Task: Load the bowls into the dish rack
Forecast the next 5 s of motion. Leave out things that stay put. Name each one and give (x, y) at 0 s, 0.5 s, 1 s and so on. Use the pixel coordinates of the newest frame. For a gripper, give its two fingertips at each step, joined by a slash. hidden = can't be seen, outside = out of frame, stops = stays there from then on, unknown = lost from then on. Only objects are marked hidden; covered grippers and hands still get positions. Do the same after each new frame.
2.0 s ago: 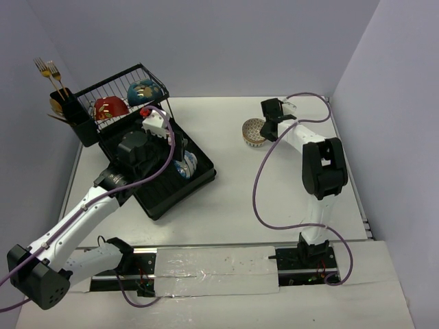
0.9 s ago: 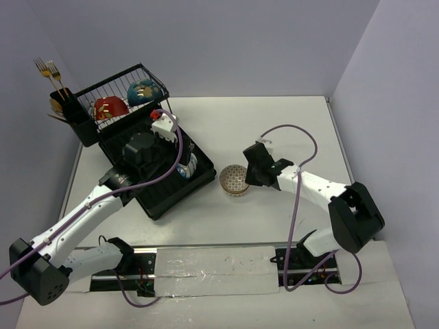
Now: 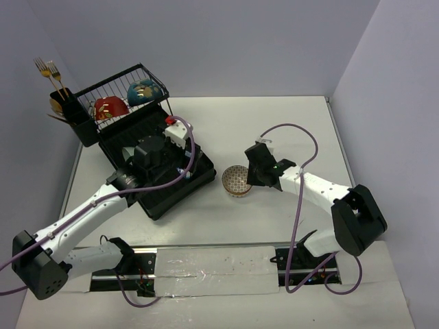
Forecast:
brown lattice-patterned bowl: (237, 180) (236, 180) (237, 180) (237, 171) (239, 165) (242, 163) (243, 165) (239, 167) (219, 160) (185, 162) (167, 167)
robot's left gripper: (179, 139)/(202, 152) (185, 144)/(206, 158) (190, 148)/(210, 164) (199, 157)/(215, 178) (225, 168)/(230, 192) (237, 177)/(235, 193) (239, 182)/(239, 184) (236, 187)/(235, 188) (226, 181)/(226, 182) (190, 169)/(191, 169) (170, 163)/(171, 162)
robot's right gripper: (249, 180)/(254, 180) (251, 179)/(253, 179) (253, 178)/(253, 178) (253, 171)/(253, 171) (255, 163)/(256, 163) (257, 162)/(258, 162) (257, 164)/(258, 164) (251, 161)/(261, 160) (251, 152)/(274, 154) (250, 151)/(273, 153) (247, 153)/(269, 154)

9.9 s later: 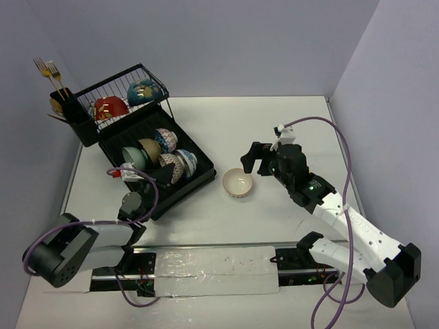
robot's left gripper: (173, 163)/(173, 163) (170, 163)/(170, 163) (173, 163)/(174, 163) (172, 164)/(172, 163) (167, 167)/(167, 167) (163, 178)/(169, 168) (155, 170)/(170, 159) (208, 142)/(229, 157) (241, 178)/(249, 193) (245, 189)/(247, 194) (246, 192)/(248, 195)
robot's right gripper: (242, 158)/(264, 157) (242, 158)/(264, 158) (242, 158)/(264, 158) (242, 158)/(264, 157) (242, 158)/(264, 157) (242, 158)/(264, 157) (243, 158)/(265, 157) (251, 154)/(273, 155) (279, 160)/(300, 171) stops

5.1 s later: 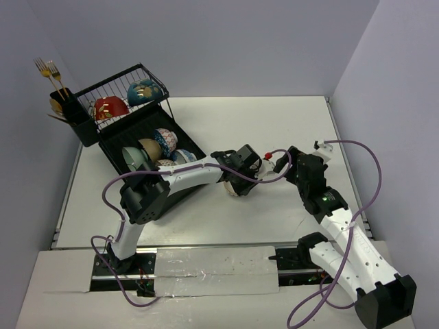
white bowl with dark stripes: (238, 182) (238, 178) (223, 168) (189, 161) (172, 167) (155, 173) (153, 175) (153, 176) (154, 178) stops
robot's left gripper: (246, 193)/(247, 194) (247, 191)/(247, 192) (240, 169)/(240, 169) (182, 162)/(182, 162) (155, 160)/(155, 159) (154, 169)/(154, 169) (156, 174)/(156, 174) (155, 173)/(155, 173) stops
robot's right gripper: (278, 161)/(299, 171) (278, 158)/(298, 169) (278, 157)/(298, 167) (273, 157)/(293, 166) (272, 157)/(292, 166) (270, 159)/(290, 168) (268, 160)/(288, 168) (268, 160)/(288, 168) (267, 160)/(287, 168) (266, 160)/(286, 168) (265, 158)/(284, 165)

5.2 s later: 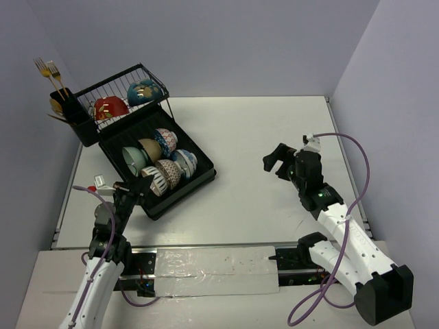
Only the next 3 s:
robot's left gripper: (152, 176)/(152, 175) (152, 175)/(152, 175) (150, 177)/(150, 177) (148, 184)/(150, 172) (135, 192)/(144, 174) (102, 172)/(121, 157) (72, 168)/(99, 154)
robot's right gripper: (265, 158)/(284, 165) (265, 157)/(285, 164) (264, 157)/(284, 164) (264, 157)/(283, 164) (267, 154)/(287, 161) (284, 142)/(306, 151) (298, 145)/(321, 152)

